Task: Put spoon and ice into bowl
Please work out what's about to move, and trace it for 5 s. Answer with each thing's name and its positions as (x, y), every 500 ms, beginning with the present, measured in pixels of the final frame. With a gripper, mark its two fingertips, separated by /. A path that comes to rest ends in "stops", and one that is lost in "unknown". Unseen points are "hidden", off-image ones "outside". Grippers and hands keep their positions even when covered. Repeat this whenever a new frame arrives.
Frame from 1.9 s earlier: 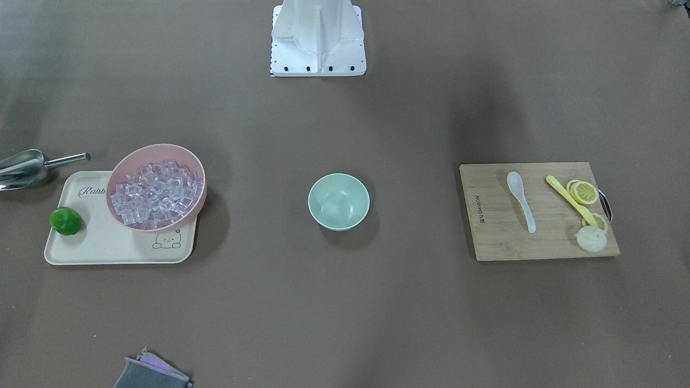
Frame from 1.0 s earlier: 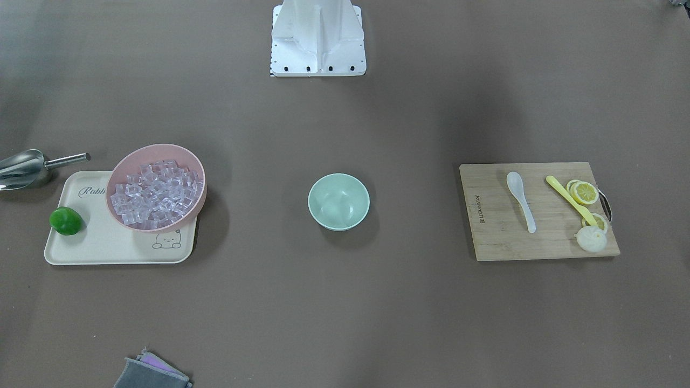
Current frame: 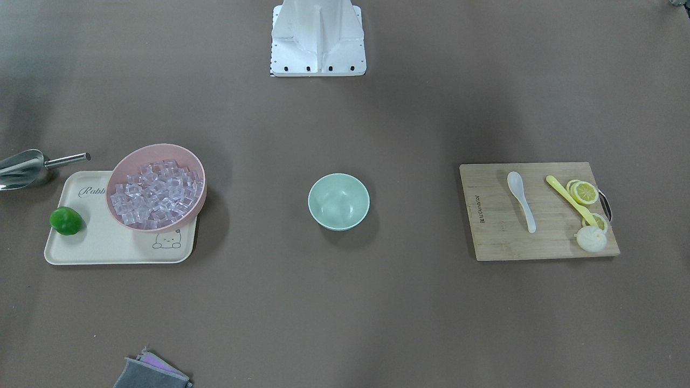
white spoon: (521, 198) (521, 198) (521, 198) (521, 198) (521, 198) (521, 198) (486, 197) (440, 195) (394, 193) (360, 197) (348, 203)
robot's left gripper: outside (680, 179)/(638, 163) (605, 192)/(567, 185) (571, 208)/(534, 206) (549, 214)/(520, 213) (537, 217)/(516, 216) (527, 216)/(520, 216) (498, 216)/(492, 216) (417, 213)/(412, 214) (365, 212)/(360, 214) (364, 203)/(345, 207)
robot's right gripper: outside outside (74, 171)/(31, 170) (106, 179)/(61, 175) (111, 179)/(66, 175) (112, 179)/(67, 175) (113, 179)/(68, 175) (121, 181)/(78, 175) (136, 183)/(96, 174) (140, 182)/(99, 174) (143, 182)/(102, 174)

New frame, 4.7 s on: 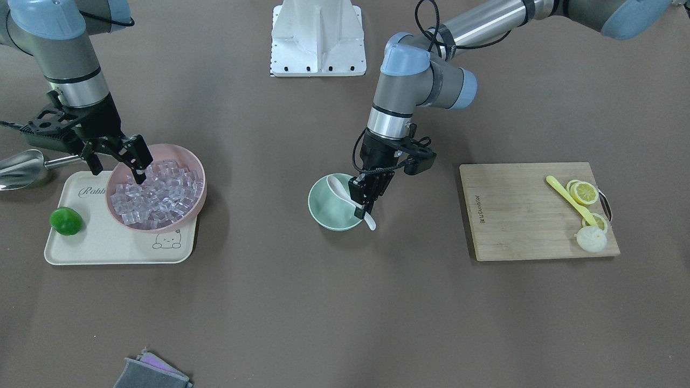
clear ice cube: (132, 217) (132, 217) (132, 217) (132, 217) (132, 217) (132, 217) (153, 213) (181, 208) (221, 201) (282, 191) (305, 194)
robot's left gripper: (363, 214)/(358, 216) (368, 191)/(338, 193) (444, 174)/(407, 170) (517, 181)/(478, 173) (524, 181)/(485, 174) (524, 181)/(485, 174) (523, 182)/(485, 174) (535, 182)/(495, 173) (625, 185)/(579, 172) outside/(667, 155) outside/(677, 147)
robot's right gripper: (141, 182)/(100, 174) (145, 182)/(105, 174) (155, 185)/(114, 178) (154, 203)/(118, 197) (150, 221)/(120, 217) (146, 224)/(117, 221) (143, 224)/(125, 222) (172, 221)/(154, 220) (229, 205)/(213, 201) (297, 197)/(283, 192) (338, 196)/(323, 191)

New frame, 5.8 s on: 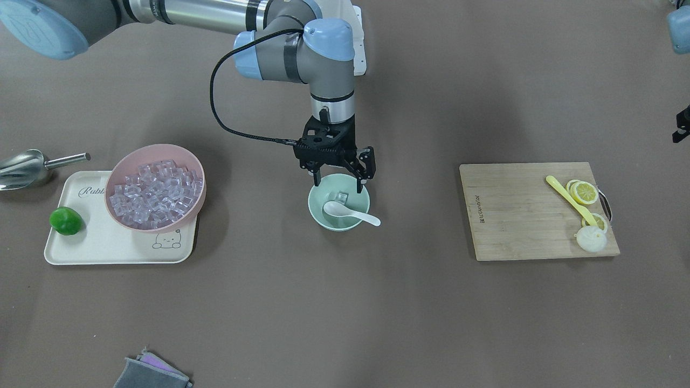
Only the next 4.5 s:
robot's left gripper: outside/(677, 140) outside outside outside outside outside stops
robot's right gripper: (356, 194)/(317, 187) (274, 201)/(232, 199) (116, 186)/(64, 189) outside outside outside outside stops

